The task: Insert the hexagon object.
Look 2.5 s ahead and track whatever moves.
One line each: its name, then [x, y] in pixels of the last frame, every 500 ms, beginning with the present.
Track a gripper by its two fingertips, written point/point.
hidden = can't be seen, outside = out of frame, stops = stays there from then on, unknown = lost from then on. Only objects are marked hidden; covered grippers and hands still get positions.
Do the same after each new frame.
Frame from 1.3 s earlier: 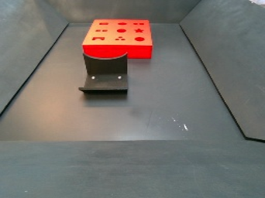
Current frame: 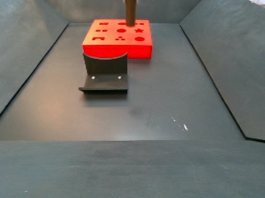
brown hexagon peg: [131, 8] [137, 16] [141, 21] [142, 26] [143, 32] [144, 36]
robot gripper: [125, 3]/[137, 3] [131, 12]/[143, 13] [136, 16]/[148, 18] [137, 22]/[149, 23] [138, 27]/[150, 28] [139, 31]/[151, 31]

